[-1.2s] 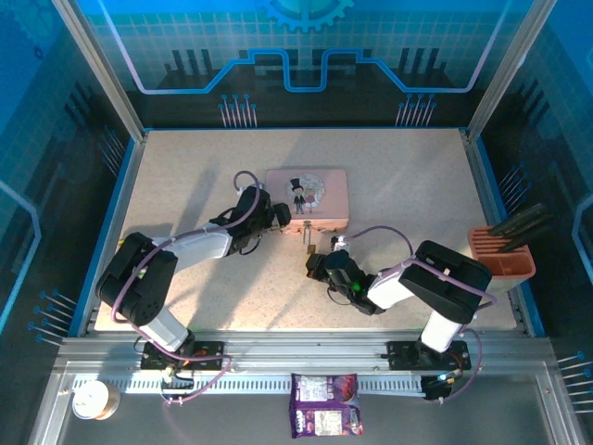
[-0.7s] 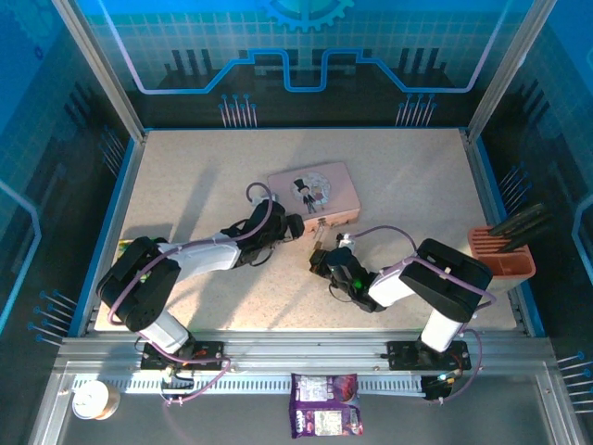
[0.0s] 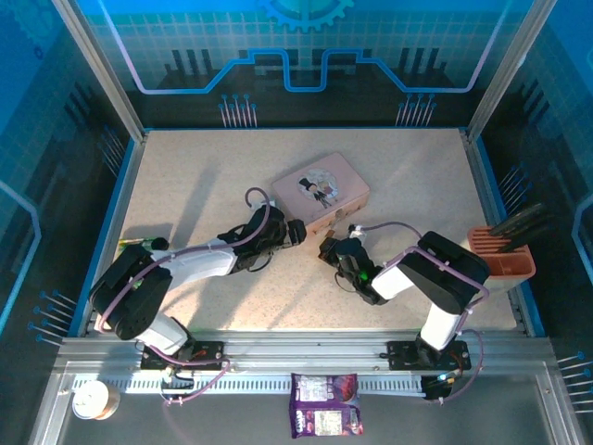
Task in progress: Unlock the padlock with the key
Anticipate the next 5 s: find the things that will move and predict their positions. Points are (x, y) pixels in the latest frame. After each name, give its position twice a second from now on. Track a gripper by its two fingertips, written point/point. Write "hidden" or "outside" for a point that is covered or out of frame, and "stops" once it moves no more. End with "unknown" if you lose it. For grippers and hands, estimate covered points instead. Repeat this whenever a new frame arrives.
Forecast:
brass padlock with key: (331, 233) (335, 232) (337, 231) (338, 228) (341, 223) (345, 218) (349, 212) (350, 220) (350, 231) (348, 242) (344, 255)
robot's left gripper: (276, 234)/(300, 228) (276, 220)/(301, 212) (276, 222)/(300, 213) (277, 221)/(300, 212) (277, 221)/(300, 212) (280, 221)/(303, 212) (281, 221)/(304, 211) (281, 221)/(304, 211) (270, 225)/(297, 220) (245, 236)/(273, 234) (228, 233)/(258, 231)
robot's right gripper: (325, 240)/(326, 241) (333, 242)/(333, 242) (333, 240)/(334, 241) (332, 237)/(333, 237) (333, 234)/(333, 234) (333, 227)/(333, 227) (343, 219)/(343, 220) (353, 221)/(353, 221) (351, 237)/(351, 237) (350, 263)/(350, 264) (347, 269)/(354, 268)

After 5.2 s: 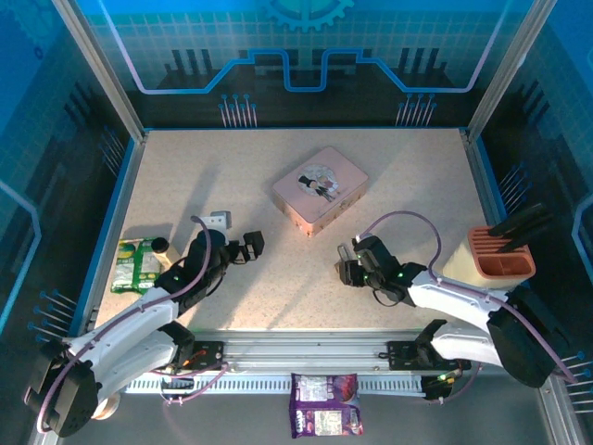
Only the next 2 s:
robot's left gripper: (227, 235)/(257, 233) (209, 220)/(244, 219) (190, 212)/(225, 213) (188, 208)/(221, 209) (191, 209)/(223, 208)
robot's right gripper: (344, 269)/(358, 267) (343, 237)/(376, 227) (373, 234)/(407, 223) (376, 226)/(407, 215) (377, 212)/(408, 204)

